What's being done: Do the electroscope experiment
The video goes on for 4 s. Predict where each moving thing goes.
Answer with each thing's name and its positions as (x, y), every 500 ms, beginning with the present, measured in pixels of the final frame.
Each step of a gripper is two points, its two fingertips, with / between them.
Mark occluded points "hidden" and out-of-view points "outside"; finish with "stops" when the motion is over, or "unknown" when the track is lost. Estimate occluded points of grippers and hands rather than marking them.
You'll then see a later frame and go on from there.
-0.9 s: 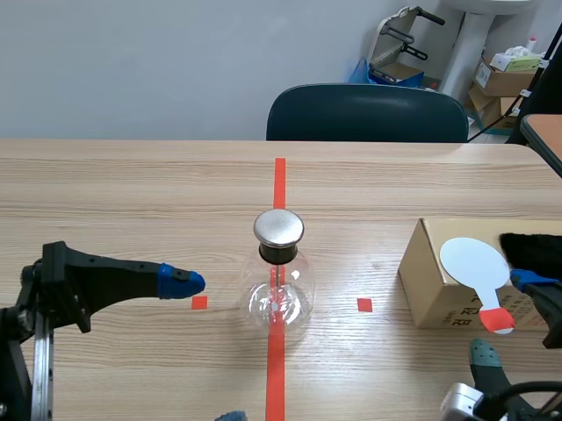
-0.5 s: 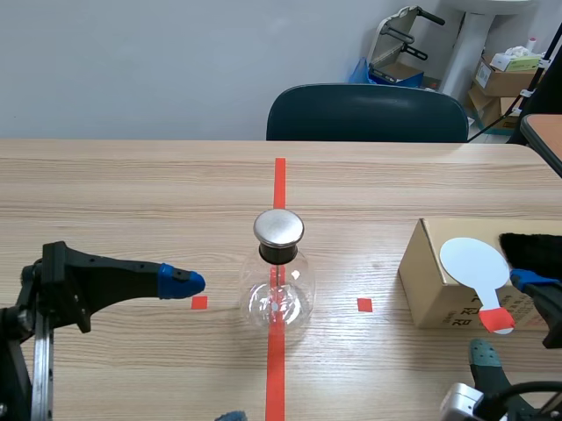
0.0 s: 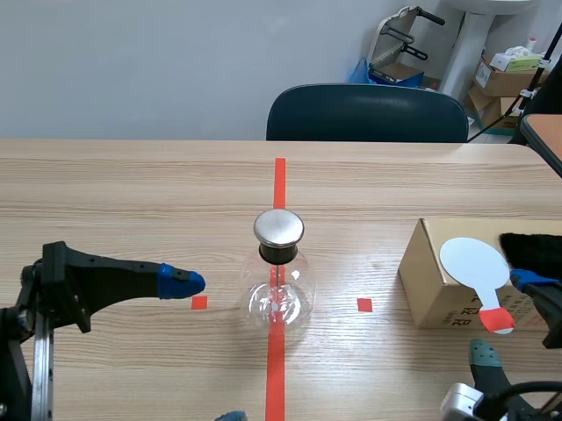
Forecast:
robot's left gripper: (200, 291)/(236, 401) (200, 291)/(236, 401) (201, 296)/(236, 405) (201, 297)/(235, 406) (198, 302)/(233, 401) (125, 215)/(174, 252) (35, 201)/(95, 230) (23, 222)/(84, 253) (39, 229)/(98, 270)
robot's right gripper: (478, 347)/(519, 285) (478, 347)/(519, 285) (478, 347)/(519, 285) (476, 350)/(517, 288) outside (529, 250)/outside (451, 173)/(541, 123) (429, 171)/(518, 131) (429, 173)/(518, 133)

